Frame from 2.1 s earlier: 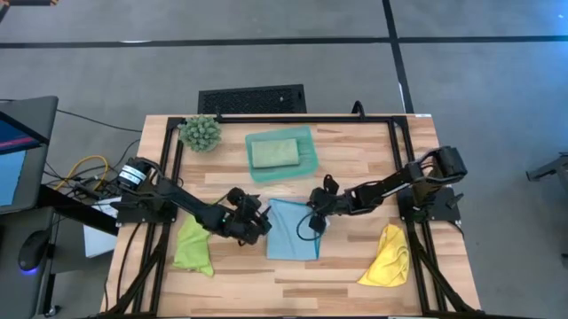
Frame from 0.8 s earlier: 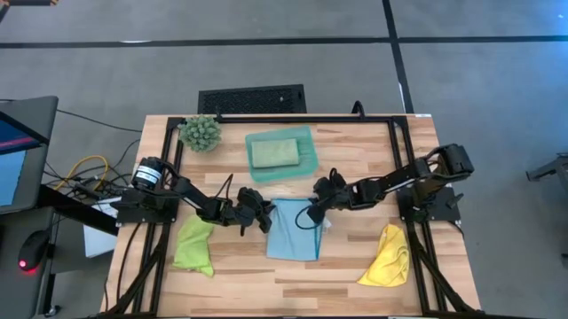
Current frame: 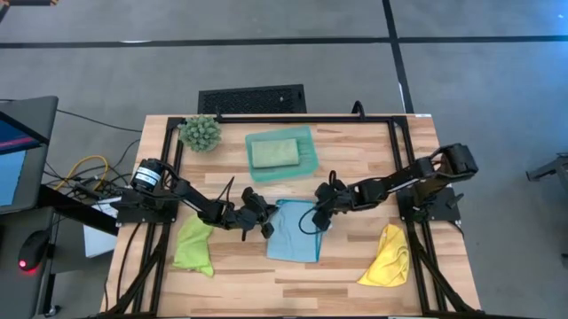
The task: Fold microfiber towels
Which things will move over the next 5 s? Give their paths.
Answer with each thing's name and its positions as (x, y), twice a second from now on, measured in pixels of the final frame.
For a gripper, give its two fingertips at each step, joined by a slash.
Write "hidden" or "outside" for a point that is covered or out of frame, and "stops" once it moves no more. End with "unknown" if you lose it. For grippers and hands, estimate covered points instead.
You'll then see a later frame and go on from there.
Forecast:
blue microfiber towel: (294, 230) (294, 233) (294, 236) (302, 253) (301, 252) (300, 246) (299, 241) stops
robot's left gripper: (277, 208)/(277, 208) (277, 208)/(277, 208) (287, 228)/(287, 228) (286, 297)/(286, 297) (287, 257)/(287, 257) (282, 226)/(282, 226) (283, 223)/(283, 223) (279, 214)/(281, 218) (277, 211)/(283, 220) (275, 206)/(278, 211) (275, 212)/(278, 217)
robot's right gripper: (313, 209)/(316, 204) (310, 207)/(312, 203) (311, 227)/(311, 226) (337, 304)/(337, 303) (316, 258)/(316, 257) (315, 230)/(315, 229) (315, 222)/(315, 222) (315, 215)/(315, 215) stops

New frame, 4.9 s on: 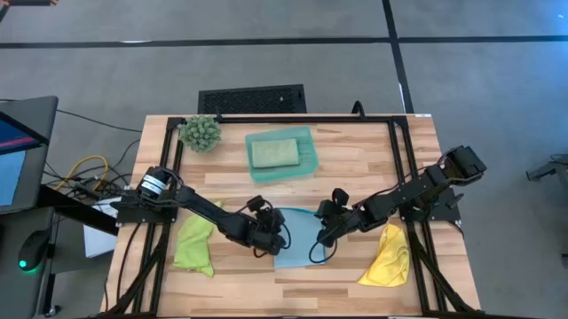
robot's left gripper: (278, 212)/(281, 217) (273, 215)/(275, 220) (276, 239)/(277, 243) (276, 235)/(276, 237) (288, 268)/(288, 268) (288, 269)/(288, 269) (288, 269)/(288, 269) (293, 251)/(293, 251) (275, 222)/(275, 222) (277, 220)/(277, 220) (271, 217)/(271, 217)
robot's right gripper: (315, 216)/(315, 215) (314, 215)/(315, 213) (314, 215)/(315, 213) (314, 215)/(315, 213) (314, 215)/(315, 213) (313, 209)/(314, 206) (319, 204)/(323, 196) (319, 264)/(317, 258) (317, 263)/(316, 261) (314, 260)/(314, 259) (318, 266)/(317, 265)

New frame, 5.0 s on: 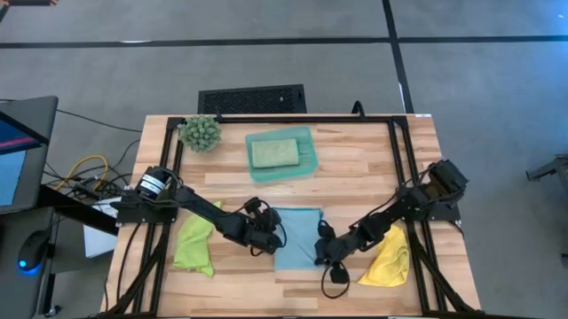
blue microfiber towel: (297, 238) (293, 234) (291, 229) (291, 227) (290, 226) (289, 225) (296, 225) stops
robot's left gripper: (271, 217)/(271, 217) (276, 222)/(277, 223) (274, 219)/(274, 219) (281, 217)/(282, 217) (284, 223)/(284, 223) (281, 247)/(281, 247) (277, 247)/(277, 248) (284, 219)/(285, 220) (280, 212)/(280, 212) (279, 209)/(279, 209) (285, 216)/(285, 217)
robot's right gripper: (318, 266)/(317, 265) (307, 242)/(307, 241) (307, 226)/(308, 226) (309, 247)/(309, 246) (317, 255)/(317, 254) (305, 231)/(305, 231) (314, 229)/(314, 229) (312, 243)/(313, 242) (312, 248)/(312, 247) (314, 207)/(314, 206) (317, 217)/(317, 216)

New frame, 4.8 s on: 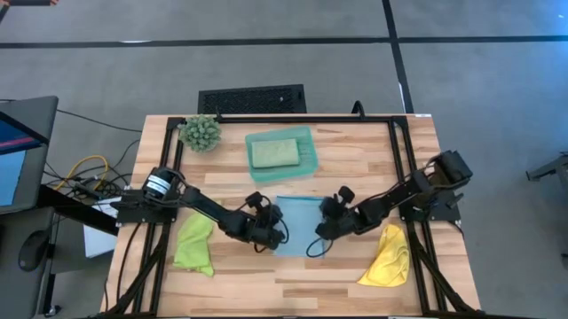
blue microfiber towel: (299, 226) (299, 226) (298, 227) (298, 227) (297, 229) (298, 235) (299, 246) (300, 247) (298, 240) (298, 237) (298, 234)
robot's left gripper: (278, 209)/(278, 209) (281, 218)/(281, 218) (279, 222)/(279, 222) (278, 224)/(278, 224) (278, 222)/(278, 222) (266, 214)/(266, 214) (247, 217)/(248, 218) (251, 221)/(252, 222) (255, 223)/(255, 223) (255, 224)/(255, 224) (262, 228)/(262, 228)
robot's right gripper: (320, 207)/(320, 207) (303, 251)/(303, 248) (291, 262)/(290, 253) (292, 265)/(291, 258) (293, 258)/(292, 253) (296, 267)/(296, 266) (299, 275)/(299, 274) (296, 260)/(295, 259) (291, 234)/(291, 233) (288, 231)/(288, 230) (293, 232)/(293, 232)

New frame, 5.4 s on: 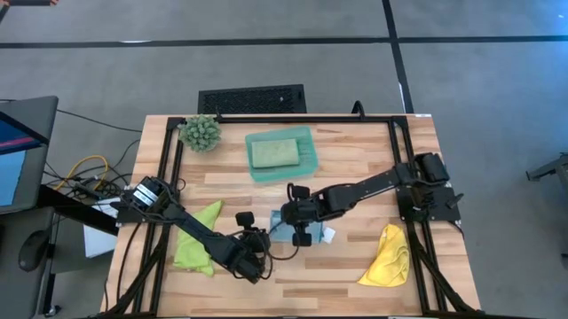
blue microfiber towel: (296, 227) (296, 225) (295, 224) (295, 224) (295, 224) (294, 224) (294, 224) (297, 241) (297, 245) (296, 248) (296, 251)
robot's left gripper: (264, 229)/(264, 230) (264, 230)/(264, 231) (264, 230)/(264, 231) (266, 228)/(266, 228) (289, 218)/(289, 218) (273, 214)/(273, 214) (275, 221)/(275, 221) (283, 241)/(283, 241) (276, 227)/(276, 228) (278, 235)/(279, 239) (278, 236)/(278, 240)
robot's right gripper: (288, 220)/(288, 219) (287, 219)/(287, 216) (289, 205)/(290, 199) (303, 210)/(304, 206) (306, 223)/(307, 221) (307, 214)/(308, 212) (307, 221)/(308, 218) (313, 245)/(313, 242) (317, 238)/(317, 230) (312, 243)/(312, 236) (313, 245)/(313, 240)

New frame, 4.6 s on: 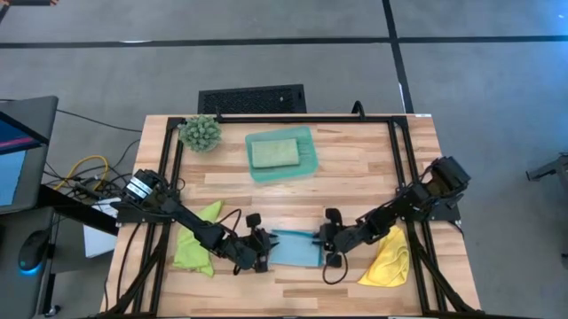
blue microfiber towel: (296, 248) (296, 251) (296, 254) (300, 259) (300, 258) (300, 256) (300, 252) (302, 253) (304, 253) (306, 249) (308, 245)
robot's left gripper: (278, 236)/(279, 241) (278, 238)/(278, 241) (277, 248)/(277, 248) (283, 254)/(283, 254) (282, 255)/(282, 255) (280, 250)/(280, 250) (280, 249)/(280, 249) (278, 260)/(278, 260) (282, 244)/(282, 244) (283, 237)/(284, 241) (285, 234)/(287, 241)
robot's right gripper: (313, 243)/(313, 237) (314, 245)/(313, 240) (315, 248)/(314, 242) (316, 252)/(315, 239) (316, 253)/(315, 244) (314, 245)/(314, 244) (315, 247)/(315, 246) (318, 264)/(318, 263) (323, 242)/(323, 241) (327, 239)/(328, 238) (322, 234)/(322, 232)

